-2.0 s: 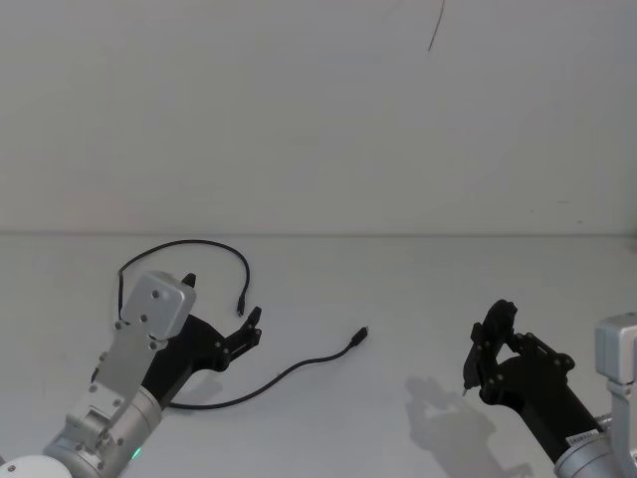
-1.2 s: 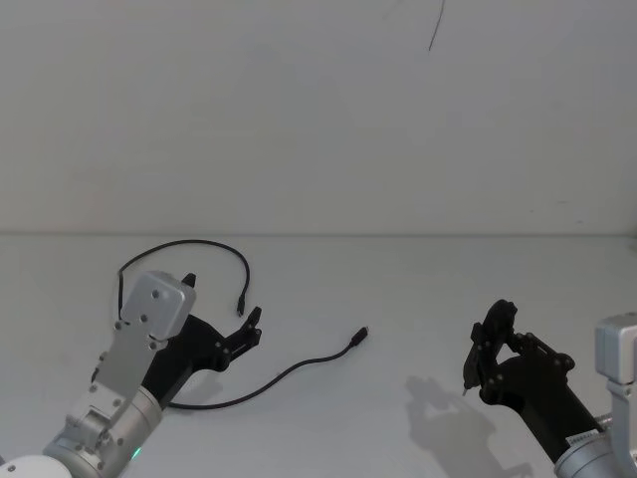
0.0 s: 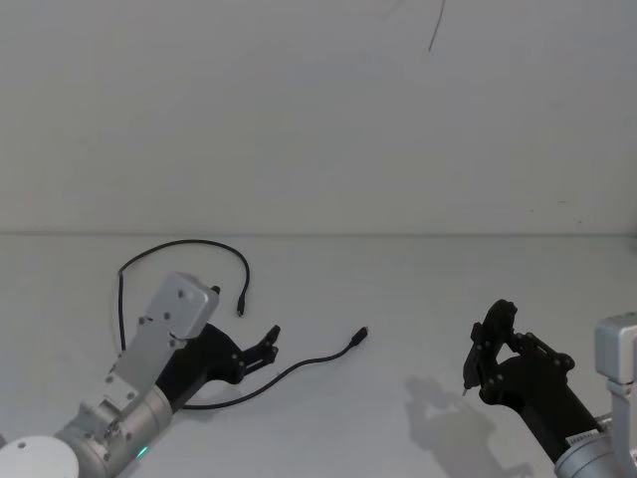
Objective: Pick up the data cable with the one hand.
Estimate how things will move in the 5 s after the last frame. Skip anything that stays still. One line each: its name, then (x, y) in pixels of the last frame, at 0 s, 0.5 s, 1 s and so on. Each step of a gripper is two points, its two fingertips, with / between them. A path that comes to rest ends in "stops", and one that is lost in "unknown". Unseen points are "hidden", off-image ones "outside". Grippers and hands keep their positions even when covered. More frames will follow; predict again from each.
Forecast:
robot's left gripper: (222, 289)/(278, 329) (245, 305)/(292, 349) (244, 296)/(289, 335) (249, 303)/(290, 341) (264, 308)/(301, 351) (275, 319)/(310, 361) (277, 325)/(312, 365) (280, 329)/(313, 370) (284, 330)/(317, 372) (285, 338)/(317, 377) (292, 349)/(309, 370)

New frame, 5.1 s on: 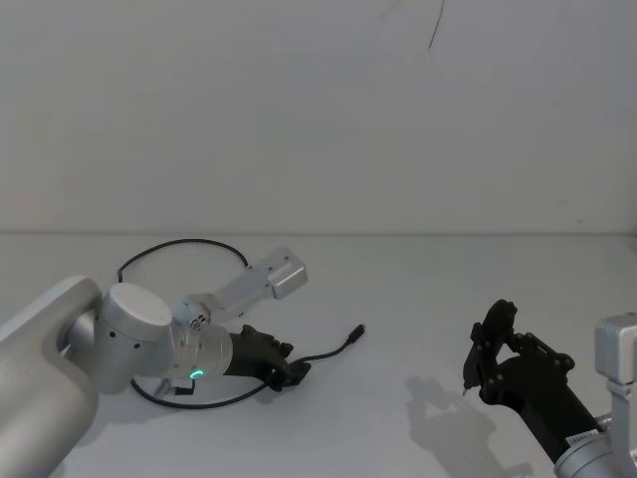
black data cable: (212, 329) (206, 325) (207, 326) (212, 329) (213, 327) (211, 316) (208, 311) (208, 320) (209, 326) stops
black electric screwdriver: (489, 344) (489, 344) (489, 342) (479, 317) (454, 298) (443, 294) (439, 287) (429, 283) (429, 287) (436, 297) (438, 307)
robot's left gripper: (293, 351)/(308, 368) (297, 358)/(299, 361) (299, 362)/(302, 365) (307, 372)/(308, 376) (304, 371)/(305, 376) (293, 345)/(294, 350) (282, 338)/(283, 344) (275, 359)/(275, 365) (272, 371)/(272, 377) stops
robot's right gripper: (480, 330)/(498, 326) (480, 330)/(498, 326) (480, 329)/(498, 324) (472, 305)/(490, 301) (448, 285)/(467, 282) (435, 279)/(455, 277) (435, 273)/(455, 271) (421, 267)/(441, 264) (424, 269)/(444, 266) (430, 282)/(450, 281) (433, 293)/(453, 292)

